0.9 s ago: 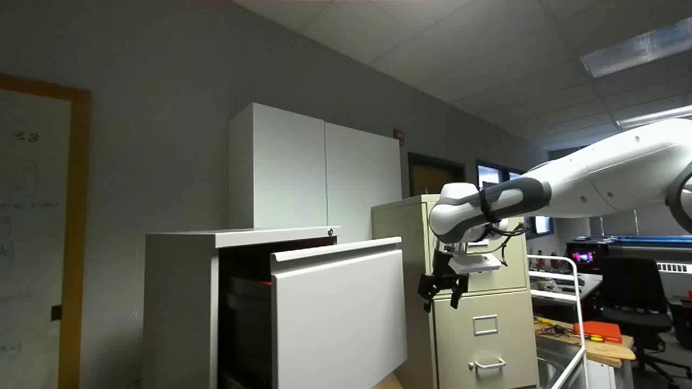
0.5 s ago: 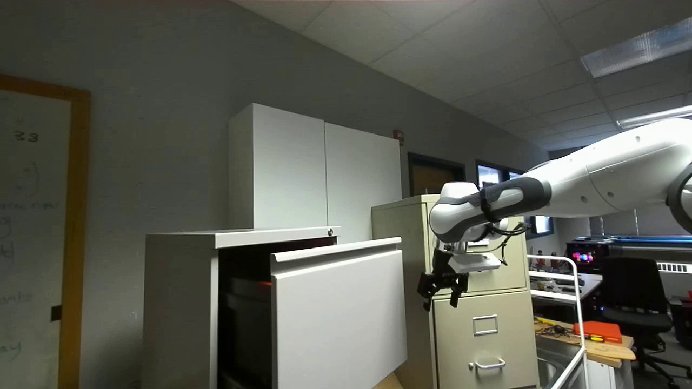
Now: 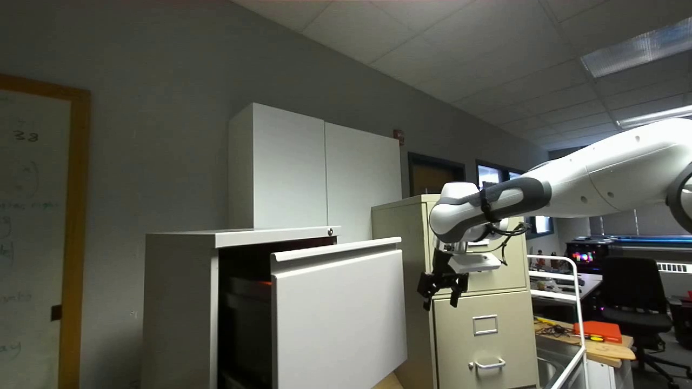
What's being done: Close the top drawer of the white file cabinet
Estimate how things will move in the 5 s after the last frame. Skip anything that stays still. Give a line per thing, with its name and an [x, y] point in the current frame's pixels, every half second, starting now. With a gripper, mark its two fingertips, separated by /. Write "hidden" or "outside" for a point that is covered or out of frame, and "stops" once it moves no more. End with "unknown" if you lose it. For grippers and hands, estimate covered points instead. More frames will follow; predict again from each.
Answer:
gripper: [454, 306]/[429, 309] [458, 303]/[433, 306] [447, 309]/[433, 310] [424, 291]/[424, 291] [417, 259]/[416, 259] [400, 239]/[399, 238] [391, 236]/[390, 236] [391, 239]/[391, 239] [401, 256]/[401, 256] [396, 255]/[395, 255] [397, 250]/[397, 250]

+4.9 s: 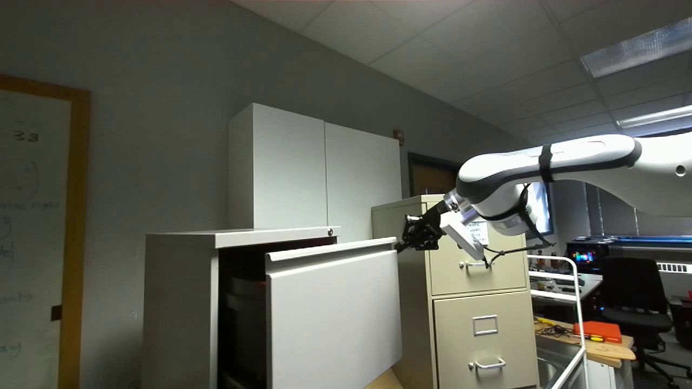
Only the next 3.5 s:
white file cabinet drawer: [317, 318] [317, 318] [317, 318] [316, 318] [310, 316] [298, 316] [282, 313] [272, 312]
gripper: [396, 250]/[396, 250] [406, 257]/[406, 257] [399, 256]/[399, 256] [380, 258]/[380, 258] [361, 255]/[360, 255] [343, 252]/[343, 252] [324, 251]/[324, 251] [319, 250]/[319, 249]

